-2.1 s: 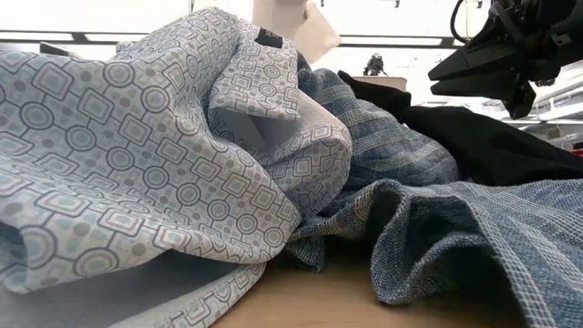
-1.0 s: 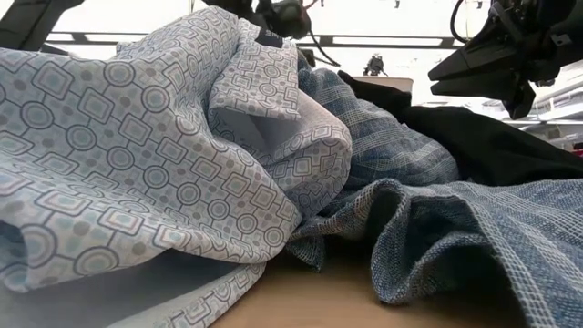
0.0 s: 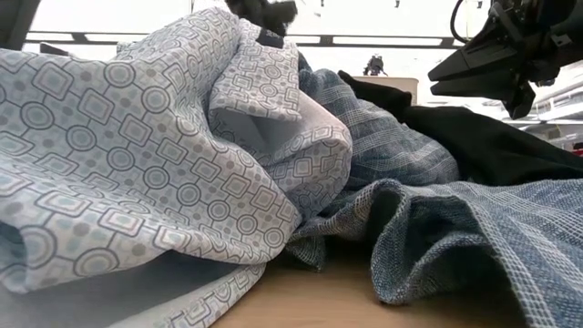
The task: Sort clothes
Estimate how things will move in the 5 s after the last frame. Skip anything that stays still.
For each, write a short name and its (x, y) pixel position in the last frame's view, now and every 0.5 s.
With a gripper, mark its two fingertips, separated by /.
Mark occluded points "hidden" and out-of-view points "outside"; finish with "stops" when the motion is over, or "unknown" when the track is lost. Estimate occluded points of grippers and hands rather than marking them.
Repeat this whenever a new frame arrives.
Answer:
dark gray garment: hidden hidden hidden hidden hidden hidden hidden hidden (171, 79) (198, 46) (228, 42)
robot's left gripper: (284, 79)/(288, 75) (225, 42)/(227, 37) (149, 81)/(153, 79) (136, 122)/(145, 121) (129, 165)/(141, 166) (117, 195)/(128, 196) (115, 178)/(115, 178) (140, 98)/(140, 98) (165, 27)/(165, 27) outside outside

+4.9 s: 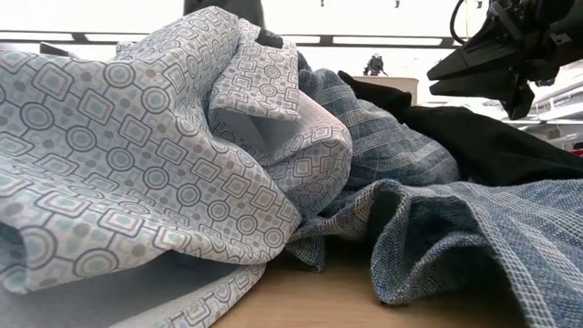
dark gray garment: (224, 38) (243, 59) (255, 71) hidden hidden hidden hidden hidden hidden hidden hidden
robot's left gripper: outside (262, 2)/(262, 2) (285, 66)/(286, 66) (310, 118)/(310, 118) (315, 131)/(318, 129) (313, 113)/(318, 109) (285, 65)/(289, 59) (247, 29)/(247, 20) (179, 36)/(176, 26) (145, 78)/(141, 71) (141, 71)/(137, 63)
robot's right gripper: (427, 77)/(429, 90) (427, 77)/(429, 90) (427, 77)/(429, 90) (430, 78)/(431, 91) (433, 75)/(433, 90) (433, 75)/(433, 90) (432, 75)/(433, 89) (432, 73)/(433, 88) (404, 37)/(406, 52) (362, 29)/(366, 42) (290, 61)/(295, 70)

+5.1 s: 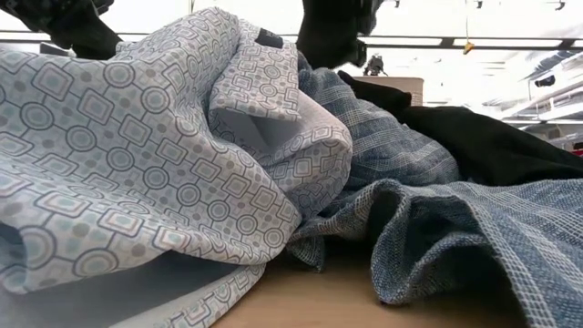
small black garment: (364, 114) (364, 114) (363, 115) (332, 91) (301, 47) (312, 34) (323, 31) (332, 62) hidden hidden hidden
robot's left gripper: (141, 70)/(137, 62) (157, 87)/(152, 79) (149, 95)/(141, 86) (144, 94)/(134, 85) (145, 98)/(136, 89) (144, 100)/(136, 91) (144, 100)/(135, 91) (144, 100)/(136, 91) (144, 100)/(136, 91) (145, 100)/(136, 91) (153, 105)/(148, 98)
robot's right gripper: (292, 82)/(297, 90) (297, 125)/(305, 131) (296, 142)/(296, 142) (284, 19)/(284, 19) outside outside outside (325, 20)/(325, 20) (321, 110)/(323, 110) (324, 139)/(337, 142) (312, 94)/(326, 99)

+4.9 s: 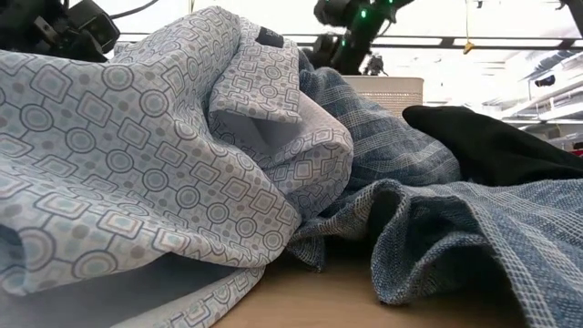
large black garment: (496, 153) (496, 153) (496, 153) (496, 153) (496, 153) (497, 152) (498, 151) (507, 136) (476, 98) (390, 64) (374, 83)
robot's right gripper: (314, 105)/(328, 109) (325, 67)/(338, 69) (356, 7)/(368, 16) outside outside outside outside outside outside outside outside

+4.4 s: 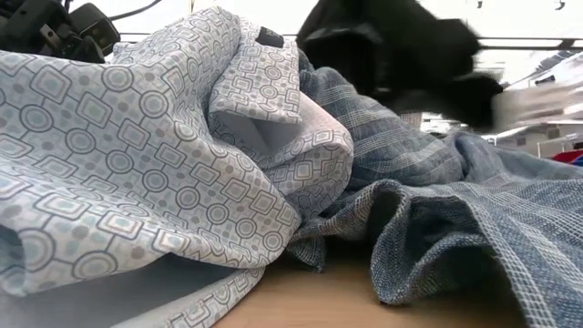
large black garment: (394, 60) (377, 79) (361, 99) (348, 114) hidden hidden hidden hidden hidden hidden hidden
robot's left gripper: (150, 108)/(144, 100) (149, 108)/(143, 101) (149, 109)/(143, 102) (150, 108)/(144, 101) (149, 109)/(143, 102) (149, 109)/(143, 102) (149, 110)/(143, 103) (149, 109)/(143, 103) (156, 93)/(150, 85) (159, 81)/(153, 71) (160, 83)/(154, 74)
robot's right gripper: outside outside (333, 2)/(334, 2) (335, 99)/(336, 99) (344, 138)/(344, 138) (331, 125)/(342, 129) (322, 75)/(334, 83) (326, 41)/(336, 50) (345, 3)/(352, 18) (391, 24)/(392, 40) (388, 78)/(382, 93)

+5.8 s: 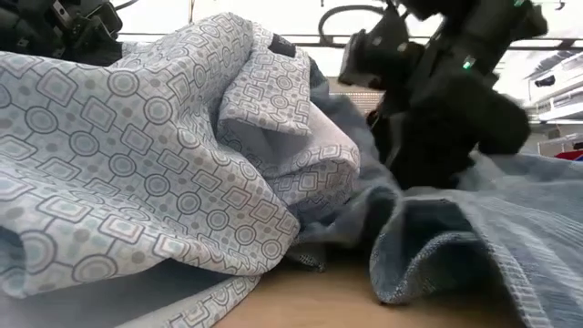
blue plaid shirt: (437, 208) (413, 198) (383, 180) (333, 135) (282, 89) (246, 53) (269, 55) (291, 58) (307, 63) (294, 80) (299, 109)
light blue patterned shirt: (159, 173) (140, 178) (126, 184) (128, 190) (130, 197) (132, 202) stops
robot's left gripper: (160, 85)/(155, 76) (157, 94)/(152, 85) (157, 95)/(152, 86) (153, 104)/(148, 95) (152, 106)/(147, 98) (152, 106)/(147, 98) (151, 110)/(145, 102) stops
robot's right gripper: (366, 218)/(350, 203) (299, 187)/(299, 187) (276, 79)/(276, 80) outside outside outside outside outside outside (288, 31)/(289, 32) (292, 99)/(293, 99)

